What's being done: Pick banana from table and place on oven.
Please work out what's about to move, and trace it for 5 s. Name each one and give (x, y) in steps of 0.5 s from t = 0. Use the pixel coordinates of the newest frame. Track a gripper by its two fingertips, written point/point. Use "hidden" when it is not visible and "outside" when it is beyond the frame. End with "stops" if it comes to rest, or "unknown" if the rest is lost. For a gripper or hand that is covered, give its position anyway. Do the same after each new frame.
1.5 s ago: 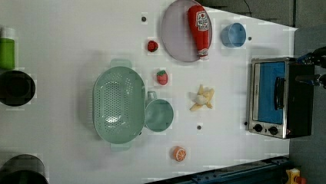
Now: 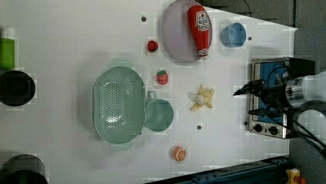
peeled toy banana: (203, 98) (203, 98) (203, 98) (210, 97) (217, 97) (246, 92) (296, 83) (319, 93) (322, 111) (310, 107) (310, 107)
black robot gripper: (233, 95)/(248, 112) (213, 86)/(225, 102) (199, 89)/(209, 105) (204, 91)/(212, 103) (210, 93)/(215, 101) (241, 89)/(245, 95) (295, 78)/(298, 86) (319, 88)/(322, 95) (318, 108)/(323, 114) (309, 97)/(317, 110) (322, 95)/(324, 109)

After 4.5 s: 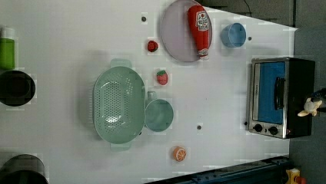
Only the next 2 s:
black robot gripper: (308, 97)/(317, 110) (322, 95)/(324, 109) outside outside (282, 77)/(295, 104)

